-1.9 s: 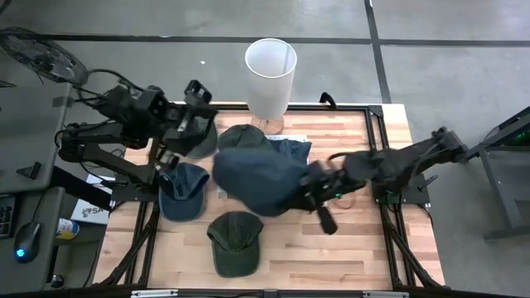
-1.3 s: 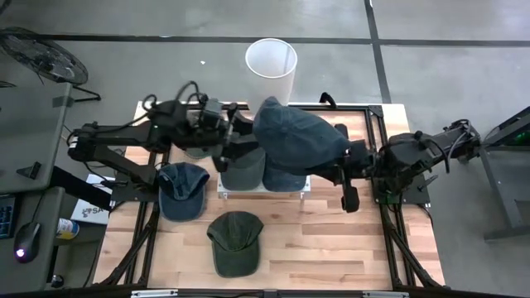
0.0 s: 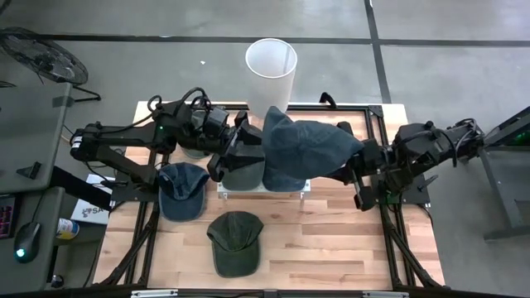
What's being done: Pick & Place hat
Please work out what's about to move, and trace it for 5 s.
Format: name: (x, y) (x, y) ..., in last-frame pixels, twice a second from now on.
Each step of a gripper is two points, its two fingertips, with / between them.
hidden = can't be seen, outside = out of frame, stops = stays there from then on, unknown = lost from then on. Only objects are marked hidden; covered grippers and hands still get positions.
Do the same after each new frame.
navy blue baseball cap: (308, 146) (304, 144) (300, 143) (296, 142) (296, 143) (295, 143) (294, 143) (293, 143) (294, 143) (296, 146) (303, 151)
robot's left gripper: (270, 145)/(264, 160) (280, 153)/(275, 164) (276, 161)/(276, 162) (276, 167)/(276, 168) (273, 168)/(273, 168) (272, 166)/(272, 166) (271, 165)/(271, 165) (271, 165)/(271, 165) (271, 167)/(271, 167) (271, 167)/(271, 169) (275, 162)/(273, 172)
robot's right gripper: (314, 172)/(314, 172) (308, 161)/(308, 161) (307, 158)/(307, 154) (329, 149)/(330, 134) (339, 145)/(341, 128) (338, 148)/(340, 130) (326, 150)/(332, 127) (317, 147)/(322, 126) (321, 137)/(323, 130) (321, 139)/(322, 137) (322, 141)/(322, 140)

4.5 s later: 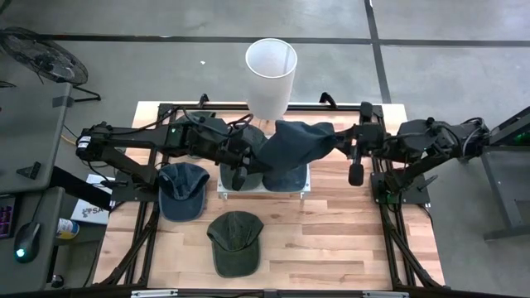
navy blue baseball cap: (296, 146) (303, 151) (310, 156) (318, 160) (318, 162) (302, 163) (289, 163) stops
robot's left gripper: (271, 167)/(271, 169) (275, 162)/(273, 172) (266, 152)/(264, 165) (247, 138)/(245, 153) (234, 126)/(233, 141) (233, 126)/(232, 140) (233, 129)/(231, 144) (233, 129)/(231, 144) (233, 130)/(231, 145) (233, 136)/(230, 151) (233, 136)/(230, 150)
robot's right gripper: (321, 139)/(322, 137) (322, 141)/(322, 140) (336, 138)/(336, 136) (338, 146)/(338, 145) (337, 147)/(337, 146) (308, 150)/(308, 149) (299, 147)/(299, 146) (299, 149)/(300, 149) (300, 150)/(300, 149) (302, 148)/(302, 147) (294, 146)/(294, 146)

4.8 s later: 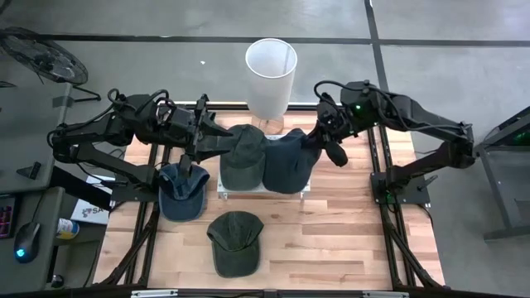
robot's right gripper: (299, 145)/(299, 145) (290, 147)/(290, 146) (288, 136)/(288, 135) (284, 137)/(284, 136) (285, 139)/(285, 138) (286, 144)/(288, 139) (292, 146)/(293, 137) (294, 143)/(295, 134) (289, 132)/(291, 122) (292, 119)/(294, 109) (309, 146)/(309, 135)

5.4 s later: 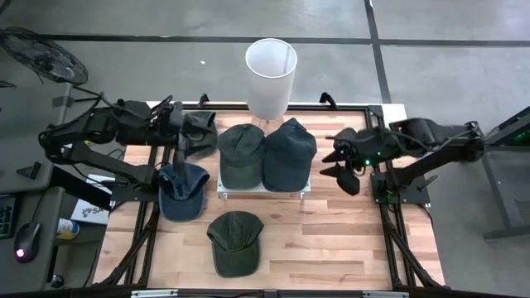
robot's left gripper: (212, 130)/(213, 143) (175, 113)/(185, 117) (191, 136)/(201, 138) (209, 130)/(218, 132) (192, 110)/(200, 109) (180, 110)/(189, 109) (177, 127)/(186, 125) (173, 145)/(182, 143) (177, 145)/(186, 142) (182, 143)/(185, 142) (185, 142)/(185, 142)
robot's right gripper: (320, 172)/(322, 162) (328, 189)/(331, 180) stops

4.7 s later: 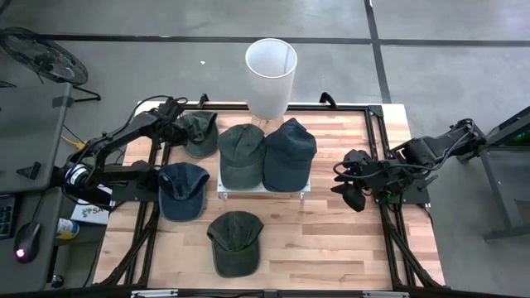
dark green baseball cap: (198, 133) (199, 131) (197, 116) (194, 96) (193, 85) (191, 73) (209, 67) (226, 69) (227, 104) (240, 162) (261, 204)
robot's left gripper: (184, 142)/(185, 142) (184, 140)/(185, 140) (184, 128)/(184, 128) (178, 109)/(179, 109) (179, 102)/(179, 102) (179, 93)/(179, 93) (191, 91)/(191, 91) (217, 88)/(217, 89) (221, 121)/(221, 121) (236, 164)/(235, 164) (248, 208)/(248, 208)
robot's right gripper: (331, 190)/(334, 181) (331, 190)/(334, 181) (332, 193)/(335, 184) (332, 193)/(335, 184) (330, 190)/(333, 181) (331, 190)/(333, 180) (334, 196)/(336, 186) (326, 190)/(327, 178) (322, 162)/(326, 149) (316, 161)/(316, 146) (318, 177)/(316, 159)

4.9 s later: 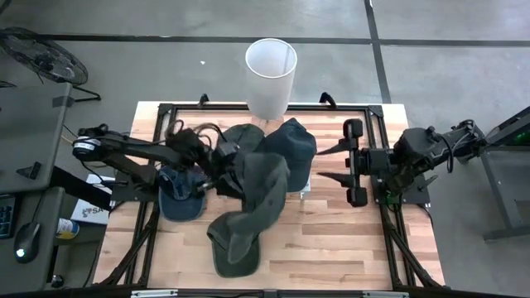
dark green baseball cap: (258, 199) (273, 223) (278, 233) (279, 234) (300, 234) (326, 225) (319, 197) (315, 195) (314, 209) (314, 235) (312, 234)
robot's left gripper: (248, 200)/(247, 200) (253, 230)/(253, 230) (254, 236)/(253, 236) (254, 235)/(254, 235) (257, 233)/(255, 234) (268, 219)/(263, 222) (284, 187)/(281, 194) (295, 183)/(293, 192) (307, 187)/(306, 195) (317, 206)/(316, 214) (317, 209)/(315, 218)
robot's right gripper: (317, 172)/(316, 155) (325, 196)/(320, 179) (312, 224)/(303, 209) (310, 229)/(303, 218) (309, 228)/(309, 227) (333, 213)/(333, 213) (330, 185)/(330, 185) (331, 192)/(331, 192) (327, 205)/(327, 205) (335, 232)/(335, 232) (335, 232)/(335, 232)

